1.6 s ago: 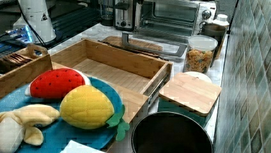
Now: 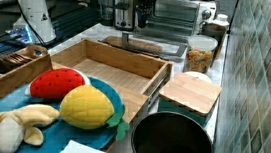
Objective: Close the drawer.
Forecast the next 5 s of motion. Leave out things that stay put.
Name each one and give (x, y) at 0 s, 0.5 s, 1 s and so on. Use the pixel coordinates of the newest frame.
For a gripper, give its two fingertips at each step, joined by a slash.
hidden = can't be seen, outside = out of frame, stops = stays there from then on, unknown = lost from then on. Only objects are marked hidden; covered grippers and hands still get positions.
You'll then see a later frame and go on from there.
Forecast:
wooden drawer: (109, 73) (109, 73) (109, 73) (109, 73) (109, 73) (93, 87) (77, 100) (70, 106) stops
black robot gripper: (140, 28)/(143, 28) (142, 38)/(145, 39) (141, 46)/(144, 47) (137, 50)/(140, 51) (133, 53)/(136, 54) (118, 65)/(122, 66) (103, 76)/(107, 77) (97, 80)/(101, 82) stops

